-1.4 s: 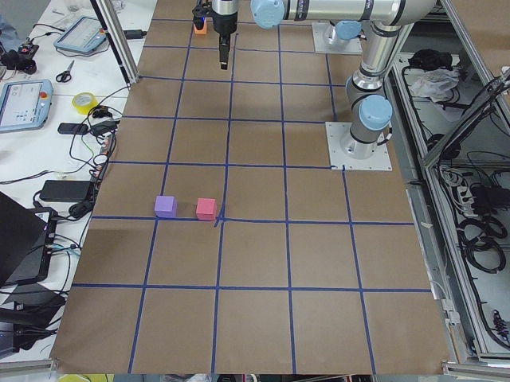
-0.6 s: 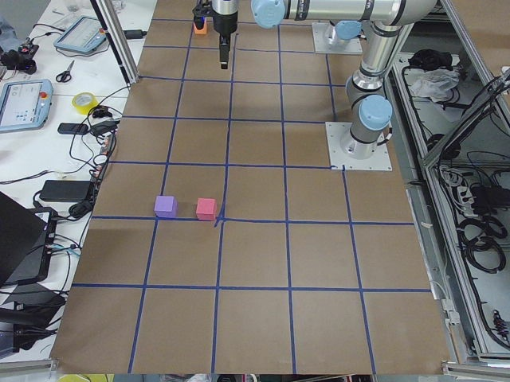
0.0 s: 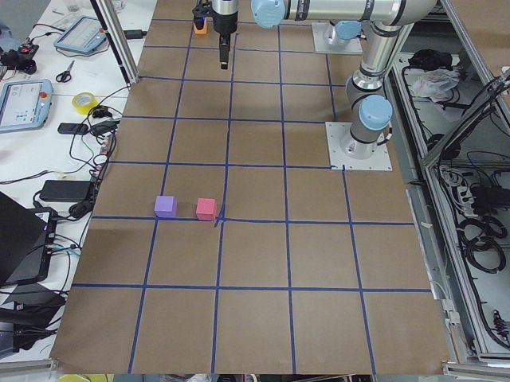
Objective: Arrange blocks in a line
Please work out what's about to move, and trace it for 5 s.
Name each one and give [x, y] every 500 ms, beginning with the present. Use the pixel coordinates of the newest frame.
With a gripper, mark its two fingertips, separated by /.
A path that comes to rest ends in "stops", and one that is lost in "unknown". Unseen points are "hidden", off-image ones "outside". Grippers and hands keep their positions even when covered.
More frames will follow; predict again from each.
robot's right gripper: outside outside outside outside outside [214, 4]/outside [205, 16]/[205, 5] [200, 19]/[200, 9] [197, 22]/[198, 12] [196, 27]/[197, 17] [198, 30]/[198, 21]

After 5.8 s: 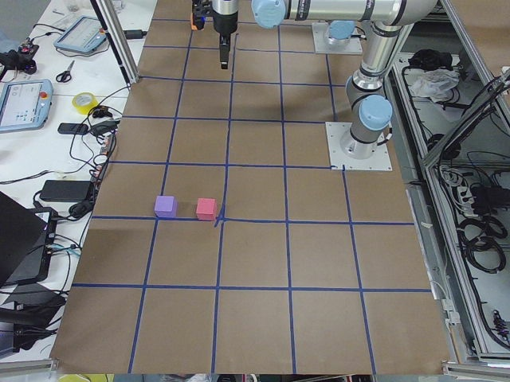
orange block: [197, 22] [200, 40] [203, 57] [206, 75] [206, 79] stops
robot's left gripper: [224, 70]/[225, 53] [224, 70]/[225, 53] [224, 70]/[225, 54] [224, 70]/[225, 54] [225, 71]/[226, 55] [225, 72]/[226, 56] [219, 73]/[221, 57] [204, 82]/[207, 66] [196, 82]/[199, 68] [199, 82]/[201, 69] [201, 84]/[204, 71]
robot's right gripper: [195, 26]/[195, 20] [194, 39]/[196, 33] [199, 64]/[200, 57] [203, 81]/[205, 74] [203, 85]/[205, 78] [200, 83]/[204, 73] [196, 65]/[200, 56] [205, 29]/[208, 19] outside outside outside

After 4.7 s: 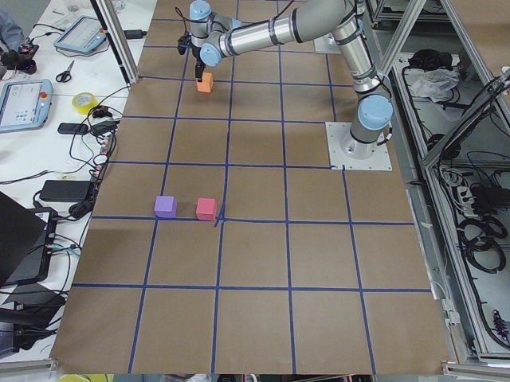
orange block: [205, 82] [205, 82] [204, 82] [203, 81] [196, 89] [179, 108] [176, 142] [174, 177] [175, 197] [180, 201] [182, 203]
robot's left gripper: [200, 82]/[203, 69] [201, 86]/[204, 74] [202, 89]/[205, 77] [202, 88]/[204, 80] [194, 87]/[196, 80] [178, 111]/[179, 103] [172, 149]/[174, 138] [169, 189]/[173, 177] [173, 206]/[175, 193] [178, 208]/[179, 195] [181, 209]/[182, 196]

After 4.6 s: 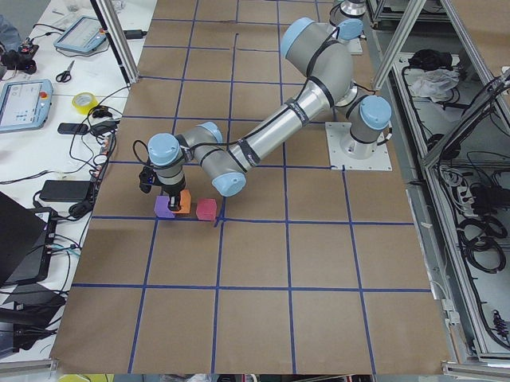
robot's left gripper: [178, 208]/[179, 195] [181, 209]/[183, 196] [183, 212]/[185, 199] [183, 213]/[185, 200] [183, 213]/[185, 201] [182, 214]/[184, 202] [185, 215]/[187, 202] [184, 218]/[188, 197] [181, 219]/[185, 198] [179, 218]/[184, 197] [179, 202]/[184, 181]

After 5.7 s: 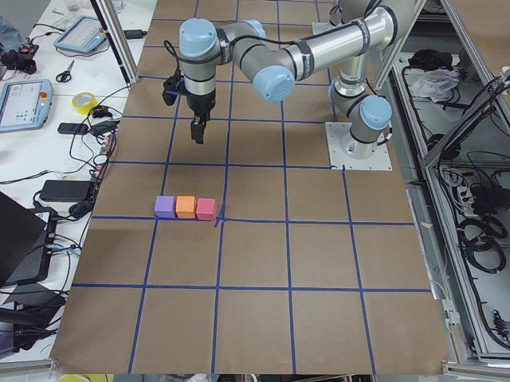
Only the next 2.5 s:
robot's left gripper: [199, 144]/[205, 123] [222, 121]/[226, 100] [224, 93]/[227, 74] [226, 74]/[229, 57] stops

